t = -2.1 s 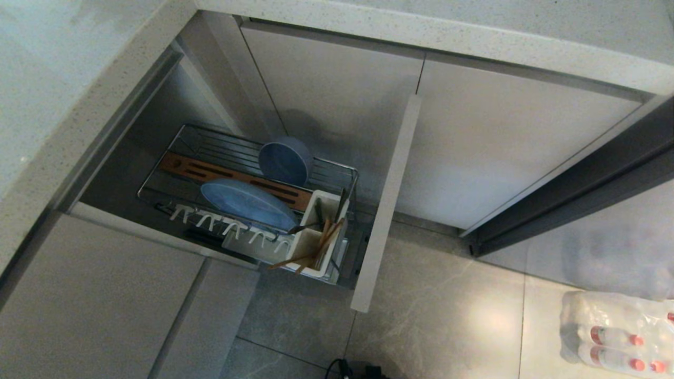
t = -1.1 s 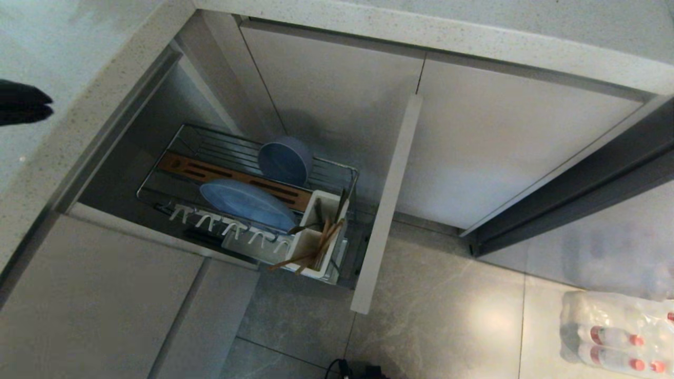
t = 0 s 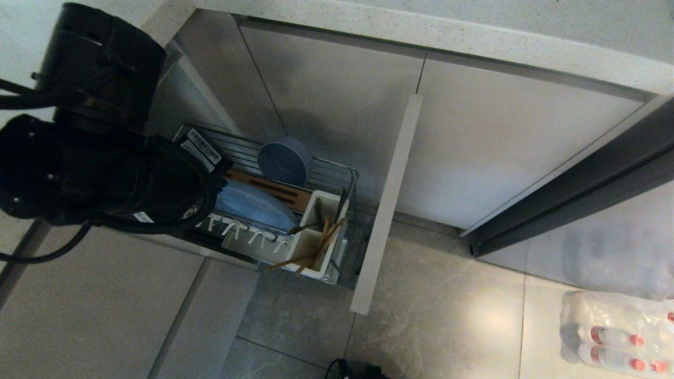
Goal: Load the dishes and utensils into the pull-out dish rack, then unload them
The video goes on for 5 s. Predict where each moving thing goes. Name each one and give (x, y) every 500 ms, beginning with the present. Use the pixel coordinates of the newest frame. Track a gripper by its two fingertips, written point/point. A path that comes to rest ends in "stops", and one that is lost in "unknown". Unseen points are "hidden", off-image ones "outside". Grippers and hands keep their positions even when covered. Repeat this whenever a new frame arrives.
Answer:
blue plate: (249, 204) (249, 204) (249, 204) (249, 204) (248, 204) (245, 205) (236, 203) (213, 193) (212, 178) (206, 152) (98, 86)
robot's left gripper: (219, 182)/(220, 181) (225, 198)/(241, 185) (223, 211)/(262, 180) (222, 216)/(266, 181) (227, 216)/(273, 182) (240, 208)/(262, 192) (245, 199)/(253, 193) (241, 173)/(244, 171) (236, 142)/(239, 139) (230, 128)/(233, 125) (59, 12)/(60, 7)

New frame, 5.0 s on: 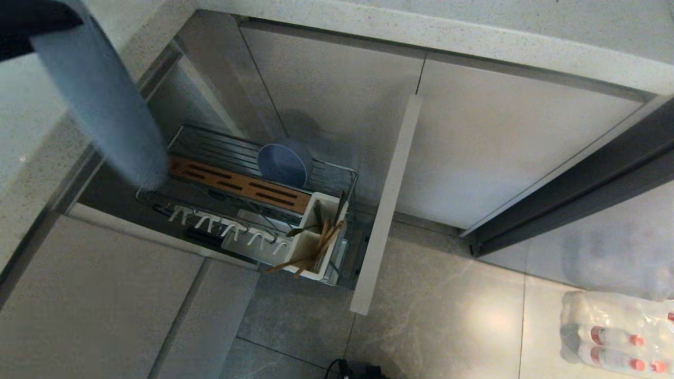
blue plate: (98, 86) (38, 69) hidden hidden hidden hidden hidden hidden hidden hidden hidden
robot's left gripper: (59, 12)/(60, 7) outside outside outside outside outside outside outside outside outside outside

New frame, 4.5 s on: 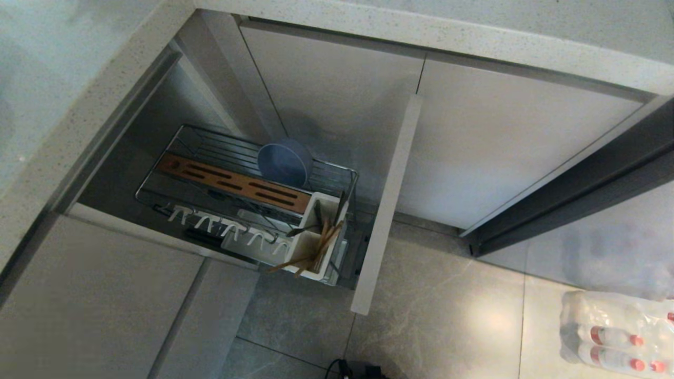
robot's left gripper: outside outside outside outside outside (205, 98)/(206, 97) (251, 150)/(252, 150) (269, 163)/(270, 162) (276, 160)/(286, 153) (267, 164)/(299, 141) (268, 160)/(306, 134)

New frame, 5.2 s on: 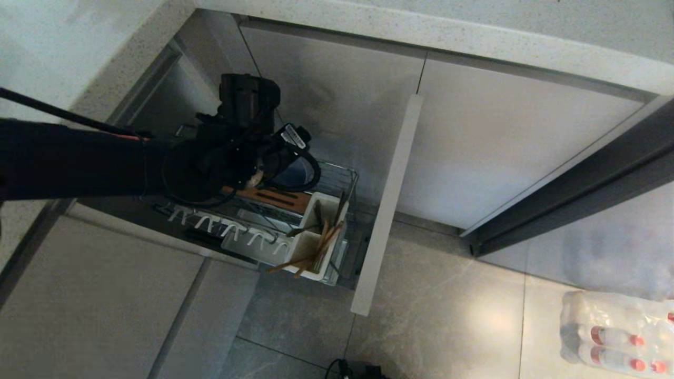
robot's left gripper: (271, 162)/(309, 135) (273, 166)/(310, 140) (292, 155)/(293, 154) (295, 151)/(296, 151) (291, 111)/(292, 110) (283, 101)/(284, 100) (276, 125)/(277, 125) (252, 155)/(257, 152) (238, 172)/(274, 152) (231, 186)/(278, 162) (233, 192)/(281, 166)

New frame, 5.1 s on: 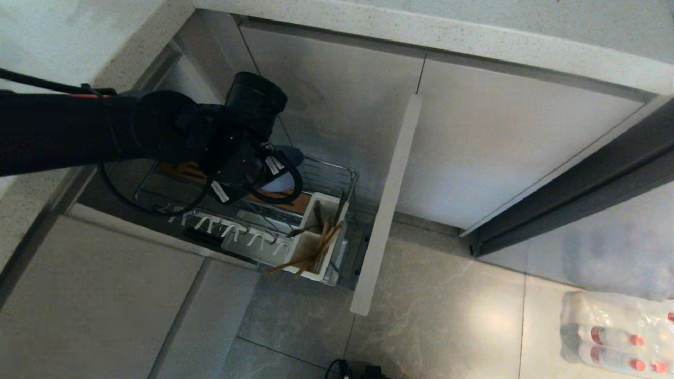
blue bowl: (277, 167) (279, 170) (281, 172) (282, 172) (278, 151) (264, 105) hidden hidden hidden hidden hidden
robot's left gripper: (233, 192)/(281, 166) (232, 194)/(281, 168) (244, 189)/(271, 175) (258, 183)/(259, 182) (251, 164)/(252, 164) (221, 105)/(222, 103) outside outside stops

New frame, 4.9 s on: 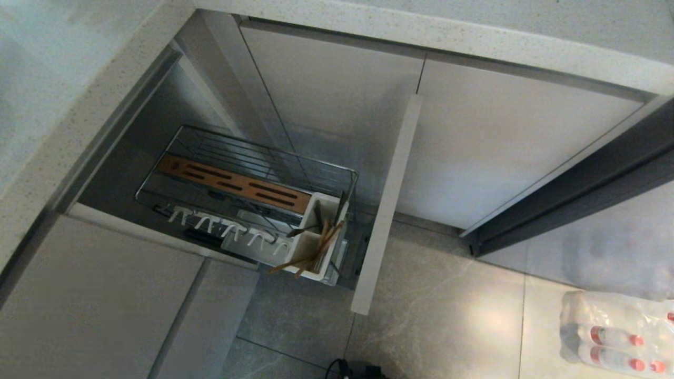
robot's left gripper: outside outside outside outside outside outside outside outside outside (175, 140)/(176, 139) (236, 174)/(237, 174)

